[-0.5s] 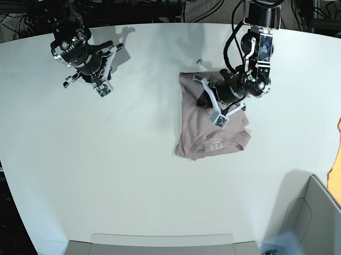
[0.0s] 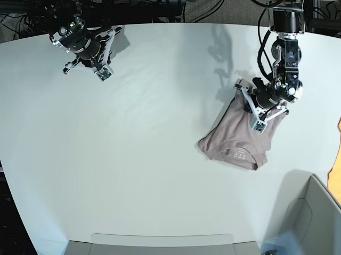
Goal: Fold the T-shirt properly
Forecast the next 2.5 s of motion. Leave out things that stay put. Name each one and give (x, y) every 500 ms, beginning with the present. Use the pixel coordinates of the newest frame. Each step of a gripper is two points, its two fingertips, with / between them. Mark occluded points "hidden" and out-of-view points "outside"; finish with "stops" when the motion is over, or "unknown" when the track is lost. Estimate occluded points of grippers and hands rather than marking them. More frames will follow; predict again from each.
robot's left gripper: (250, 103)/(249, 103) (271, 80)/(271, 80) (278, 26)/(278, 26) outside outside outside
robot's right gripper: (106, 64)/(106, 64) (109, 35)/(109, 35) outside outside outside outside

